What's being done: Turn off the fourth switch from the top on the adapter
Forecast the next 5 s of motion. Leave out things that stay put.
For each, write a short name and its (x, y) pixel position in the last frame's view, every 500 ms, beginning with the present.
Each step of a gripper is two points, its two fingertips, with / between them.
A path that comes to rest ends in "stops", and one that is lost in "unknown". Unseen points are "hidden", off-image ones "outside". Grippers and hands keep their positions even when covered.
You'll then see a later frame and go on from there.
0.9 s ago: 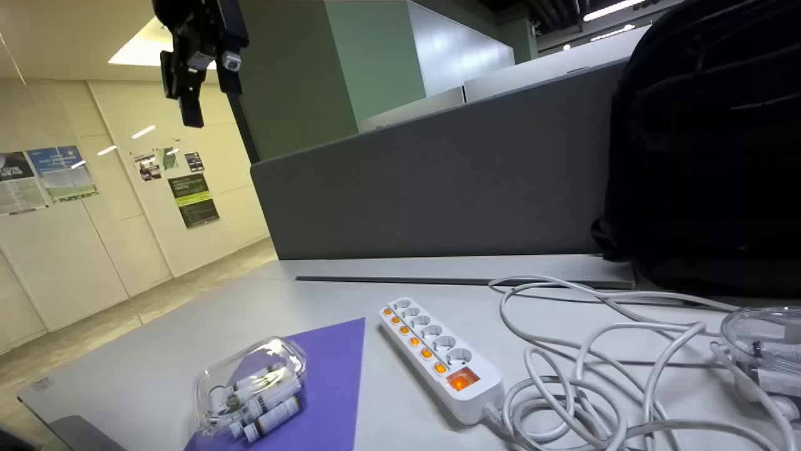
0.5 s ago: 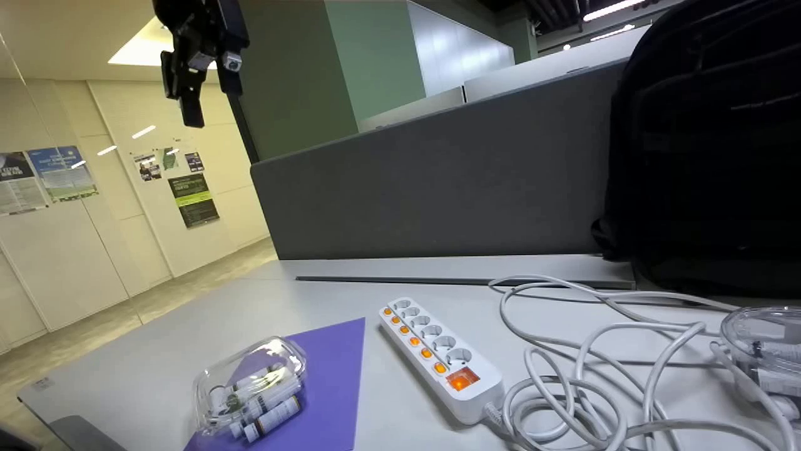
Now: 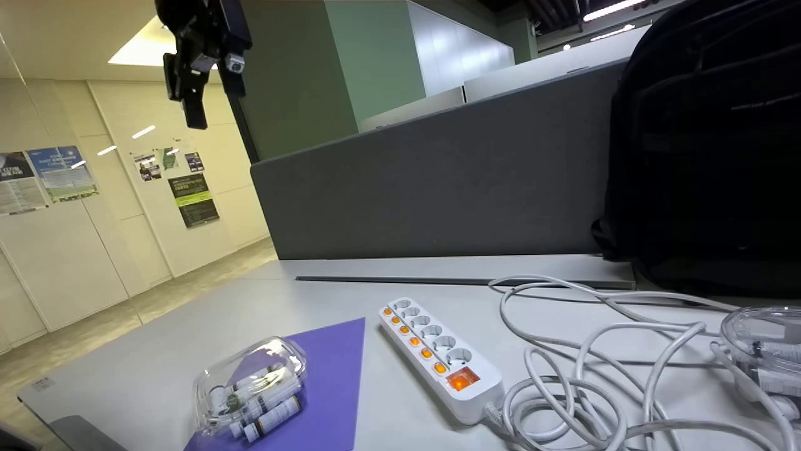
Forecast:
black robot gripper: (198, 128)/(237, 96) (249, 170)/(283, 146) (313, 215)/(342, 206) (342, 235)/(367, 232) (367, 246)/(386, 244) (401, 284)/(412, 283) (424, 322)/(431, 319) (417, 318)/(422, 317) (414, 319)/(419, 317) (406, 331)/(411, 330) (410, 341)/(416, 339)

